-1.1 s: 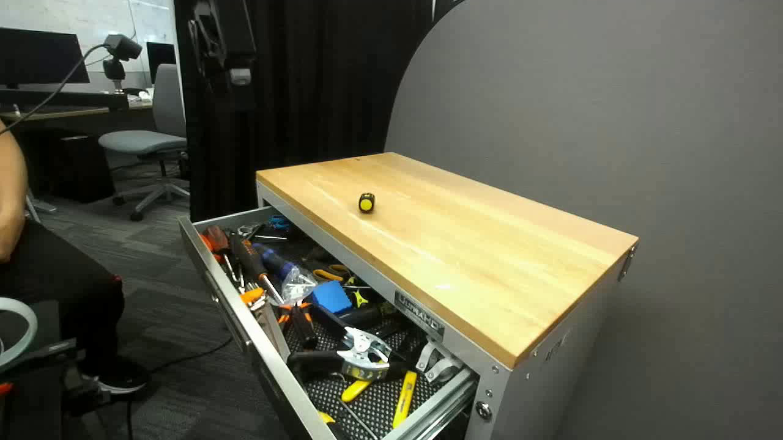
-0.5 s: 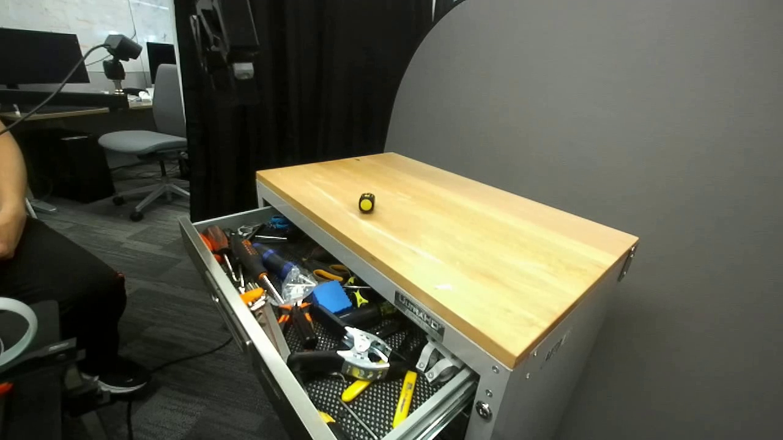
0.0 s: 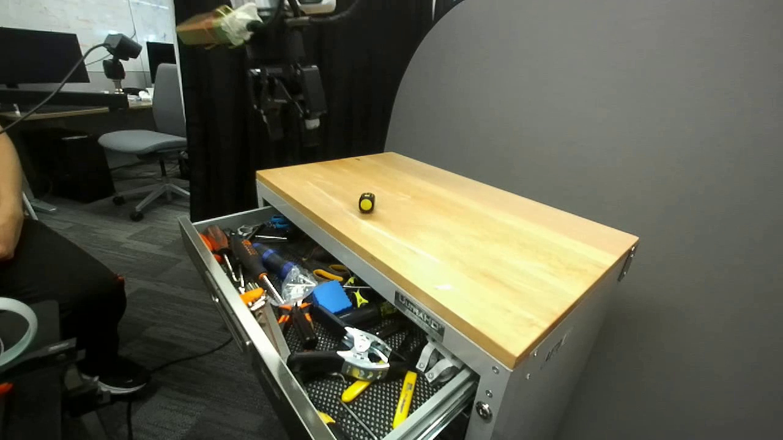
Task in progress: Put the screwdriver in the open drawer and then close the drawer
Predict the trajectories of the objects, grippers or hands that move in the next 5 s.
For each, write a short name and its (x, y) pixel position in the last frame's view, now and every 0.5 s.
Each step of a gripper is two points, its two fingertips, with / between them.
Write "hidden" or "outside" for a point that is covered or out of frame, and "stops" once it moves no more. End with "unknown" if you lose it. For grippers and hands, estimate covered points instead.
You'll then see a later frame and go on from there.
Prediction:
black and yellow stubby screwdriver: (367, 202) (367, 202) (367, 202) (366, 203) (358, 203) (330, 208) (295, 239) (283, 273) (283, 286) stops
black two-finger gripper: (276, 138)/(313, 144) (321, 163)/(361, 165) (346, 186)/(385, 187) (358, 204)/(386, 205) (352, 207)/(371, 208) (325, 212)/(342, 214) (293, 240)/(307, 244) (279, 256)/(297, 264) (257, 284)/(265, 303) (237, 311)/(236, 335) (225, 330)/(219, 354)

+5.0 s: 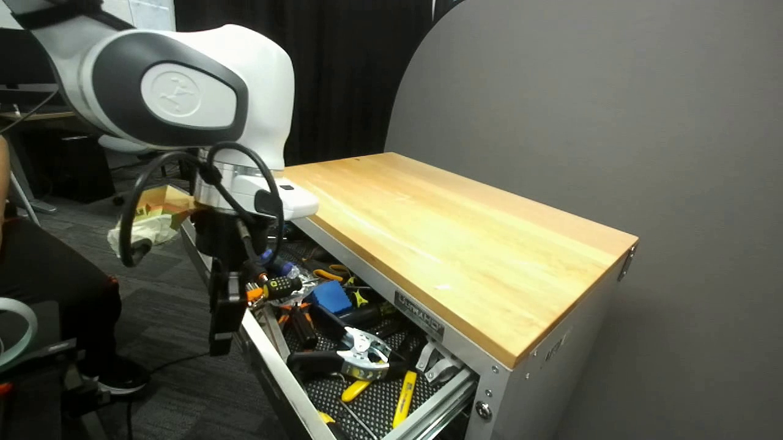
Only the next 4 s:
black and yellow stubby screwdriver: (283, 286) (297, 279) (311, 271) hidden hidden hidden hidden hidden hidden
metal tool drawer with black front: (321, 323) (331, 322) (341, 321) (351, 313) (356, 302) (358, 295) stops
black two-finger gripper: (225, 330)/(219, 354) (251, 321)/(248, 343) (276, 312)/(276, 332) (306, 299)/(310, 317) (327, 291)/(333, 306) (331, 265)/(344, 276) (318, 235)/(335, 244) (283, 192)/(307, 202) (250, 154)/(284, 164)

